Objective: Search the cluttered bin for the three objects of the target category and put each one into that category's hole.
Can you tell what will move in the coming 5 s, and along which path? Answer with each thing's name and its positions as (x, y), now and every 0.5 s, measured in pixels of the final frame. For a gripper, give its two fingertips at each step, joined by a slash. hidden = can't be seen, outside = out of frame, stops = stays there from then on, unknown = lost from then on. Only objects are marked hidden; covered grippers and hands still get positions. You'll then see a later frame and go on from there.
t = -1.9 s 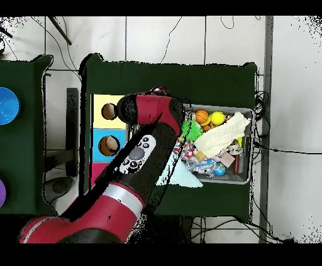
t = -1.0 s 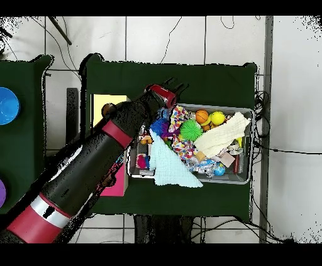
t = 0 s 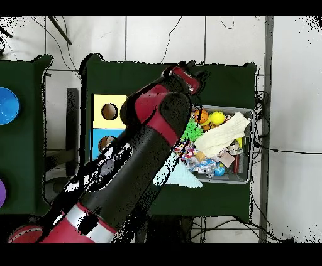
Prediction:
gripper: (199, 63)/(209, 70) (223, 67)/(230, 77) (216, 82)/(222, 91) (194, 84)/(201, 93) (172, 85)/(179, 93) (165, 90)/(171, 99) (154, 93)/(160, 101) (142, 98)/(148, 106) (146, 101)/(152, 110) (156, 109)/(161, 118) (169, 117)/(174, 126)

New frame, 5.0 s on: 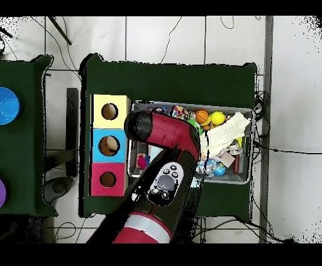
gripper: (170, 117)/(174, 126) (172, 114)/(177, 124) (170, 114)/(175, 123) (170, 116)/(174, 124) (166, 120)/(171, 128) (161, 122)/(165, 130) (158, 121)/(163, 129) (157, 120)/(162, 128) (157, 119)/(162, 127) (161, 122)/(161, 122) (161, 122)/(161, 122)

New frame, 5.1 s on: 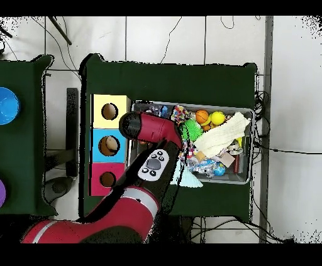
small clear bottle with blue cap: (165, 114) (164, 112) (164, 105) (164, 108) (162, 112) hidden hidden hidden hidden (157, 127) (157, 128)
gripper: (161, 121)/(161, 121) (161, 120)/(161, 120) (159, 117)/(159, 117) (158, 111)/(159, 114) (160, 108)/(164, 118) (160, 108)/(165, 118) (161, 109)/(166, 119) (166, 114)/(170, 124) (172, 120)/(176, 130) (176, 121)/(182, 130) (186, 107)/(195, 114)

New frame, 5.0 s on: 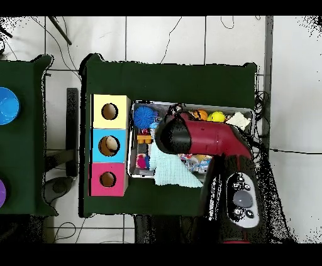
gripper: (186, 107)/(195, 114) (184, 94)/(195, 98) (158, 100)/(170, 100) (141, 117)/(152, 116) (136, 137)/(146, 134) (133, 143)/(144, 140) (135, 144)/(145, 142) (143, 142)/(153, 141) (151, 138)/(161, 137) (155, 137)/(165, 136) (158, 136)/(167, 135)

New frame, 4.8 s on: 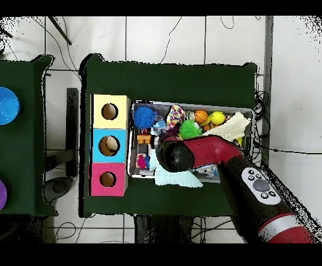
small clear bottle with blue cap: (159, 127) (159, 127) (157, 128) (157, 127) (157, 126) (157, 125) (156, 124) (157, 124) (161, 120) (165, 115) (167, 115)
purple bowl: (1, 195) (1, 195) (2, 194) (3, 193) (2, 189) (1, 184) (0, 182) hidden hidden hidden hidden
gripper: (157, 136)/(167, 135) (156, 136)/(166, 135) (153, 137)/(163, 137) (152, 137)/(162, 136) (154, 134)/(163, 133) (155, 132)/(164, 132) (160, 133)/(161, 133) (161, 133)/(161, 133) (165, 126)/(165, 126) (170, 119)/(170, 119) (171, 119)/(171, 119)

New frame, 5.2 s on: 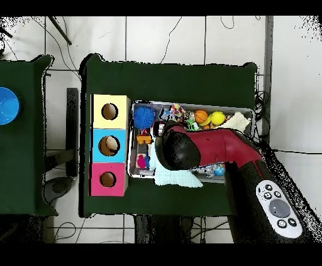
small clear bottle with blue cap: (167, 116) (164, 128) (159, 145) (156, 149) (152, 148) (145, 151) (138, 158) (131, 164) (125, 166) (121, 162) (116, 156)
gripper: (171, 121)/(171, 121) (167, 135)/(167, 135) (164, 151)/(164, 151) (158, 154)/(158, 154) (153, 153)/(153, 153) (147, 157)/(147, 157) (139, 164)/(139, 164) (131, 170)/(131, 170) (124, 171)/(124, 171) (120, 167)/(120, 167) (115, 161)/(115, 161)

